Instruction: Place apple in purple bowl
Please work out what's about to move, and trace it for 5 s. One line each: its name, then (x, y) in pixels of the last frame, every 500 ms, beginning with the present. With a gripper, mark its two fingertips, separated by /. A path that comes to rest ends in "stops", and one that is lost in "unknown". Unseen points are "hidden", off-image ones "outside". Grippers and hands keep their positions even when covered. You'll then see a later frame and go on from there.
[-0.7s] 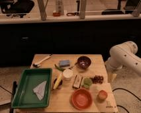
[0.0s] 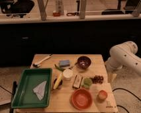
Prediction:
red apple: (103, 95) (103, 95) (103, 95) (103, 95) (103, 96) (103, 96) (103, 96) (103, 96) (103, 98) (104, 101) (104, 99)
robot's right gripper: (109, 82)/(105, 66) (109, 82)/(105, 66) (110, 83)/(106, 67) (111, 88)/(106, 72) (113, 96)/(107, 78) (113, 102)/(106, 84) (111, 106)/(104, 89) (111, 108)/(104, 91) (110, 110)/(103, 92) (110, 111)/(104, 94) (109, 112)/(103, 95)

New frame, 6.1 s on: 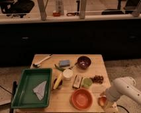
red apple: (103, 101) (104, 100) (106, 97) (105, 92) (104, 87) (102, 82) (101, 77) (100, 75) (99, 73) (99, 72) (98, 70)
robot's right gripper: (106, 108)/(101, 97) (104, 102)/(104, 100) (106, 97)/(106, 96) (107, 91)/(106, 90) (106, 86)/(106, 85) (103, 82)/(102, 81) (101, 79)/(100, 78) (99, 74)/(98, 74) (98, 72)/(97, 71) (97, 70)/(96, 69) (96, 69)/(94, 67)

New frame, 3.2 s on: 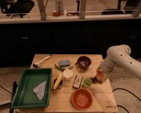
red apple: (100, 75) (100, 74) (99, 73) (98, 71) (98, 70) (97, 69) (96, 67) (95, 66) (95, 65) (94, 63) (93, 62)
robot's right gripper: (100, 76)/(99, 75) (98, 73)/(98, 73) (97, 71)/(97, 70) (97, 70)/(95, 68) (95, 68)/(94, 66) (94, 67)/(93, 65) (93, 65)/(92, 64) (93, 64)/(92, 63) stops

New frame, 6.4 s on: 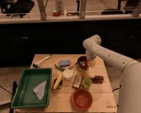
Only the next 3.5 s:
red apple: (90, 63) (89, 61) (87, 60) (85, 59) (85, 58) (84, 58) stops
robot's right gripper: (90, 64)/(89, 63) (88, 63)/(88, 62) (86, 61)/(86, 61) (85, 60)/(85, 59) (84, 60)/(84, 59) (84, 60)/(83, 59) (86, 63)/(81, 56) (87, 65)/(80, 55)

